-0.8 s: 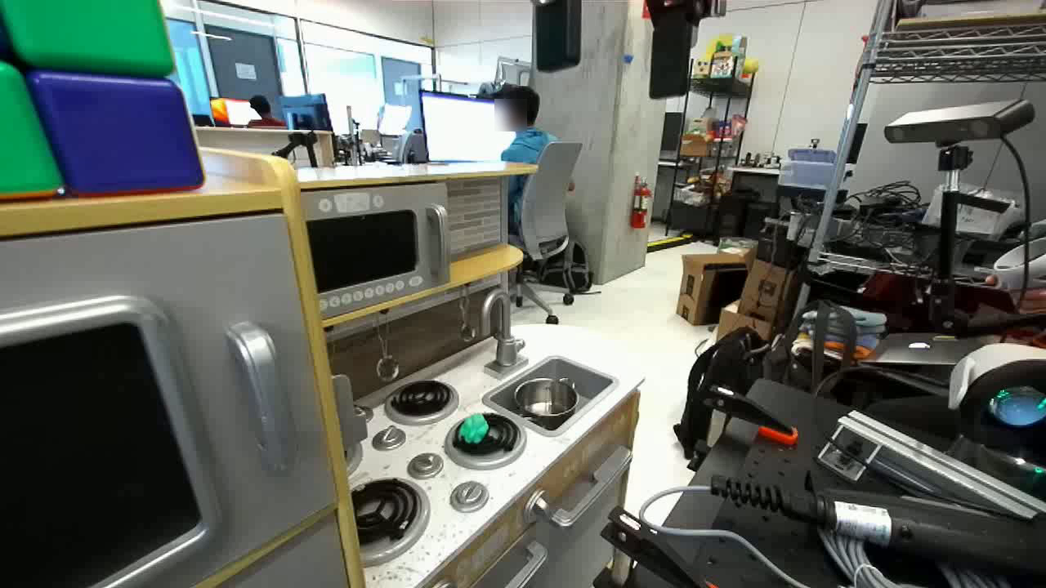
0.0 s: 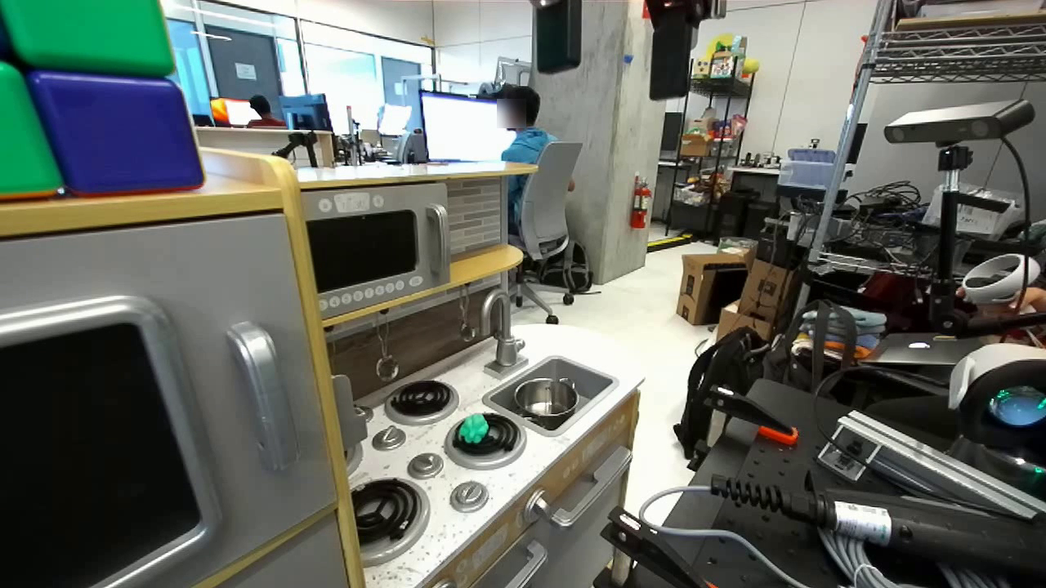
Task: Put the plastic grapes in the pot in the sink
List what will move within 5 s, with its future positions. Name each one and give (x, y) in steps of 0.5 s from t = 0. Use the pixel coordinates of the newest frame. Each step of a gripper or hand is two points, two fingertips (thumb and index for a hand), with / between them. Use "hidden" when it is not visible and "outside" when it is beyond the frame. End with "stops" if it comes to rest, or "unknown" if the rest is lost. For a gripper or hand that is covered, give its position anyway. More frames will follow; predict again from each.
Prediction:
operator's hand: (1007, 294)/(987, 305) outside outside (992, 261)/(966, 274) outside (933, 425)/(918, 430) (930, 421)/(911, 428) (932, 411)/(907, 422) (998, 229)/(976, 232) (986, 258)/(962, 275) outside
gripper: (665, 96)/(565, 72) (658, 117)/(560, 98) (642, 137)/(561, 113) (651, 166)/(570, 150) (646, 197)/(569, 183) (596, 281)/(533, 266) (553, 314)/(499, 301) (507, 342)/(450, 327) (505, 346)/(450, 330) (521, 357)/(466, 346) (498, 388)/(445, 379)

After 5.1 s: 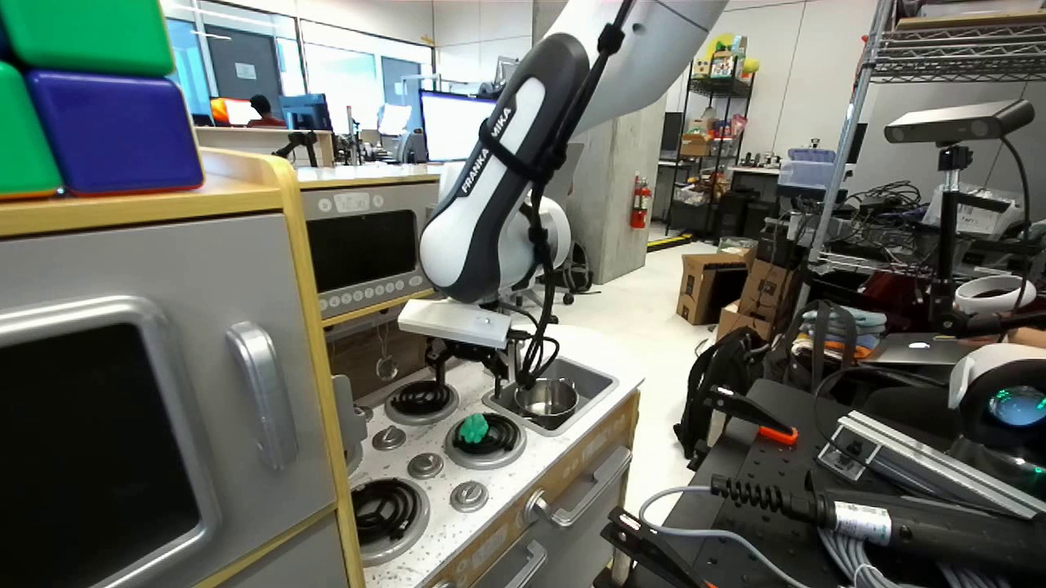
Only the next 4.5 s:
green plastic grapes: (474, 430) (474, 430) (477, 420) (481, 409) (497, 394) (533, 378) (541, 389) (543, 395) (545, 402) (546, 405)
gripper: (497, 394)/(444, 385) (495, 421)/(444, 414) (488, 436)/(451, 434) (480, 438)/(454, 435) (510, 405)/(488, 396) (550, 385)/(531, 375) (552, 400)/(537, 390) (547, 408)/(531, 393) (542, 406)/(515, 387) unknown

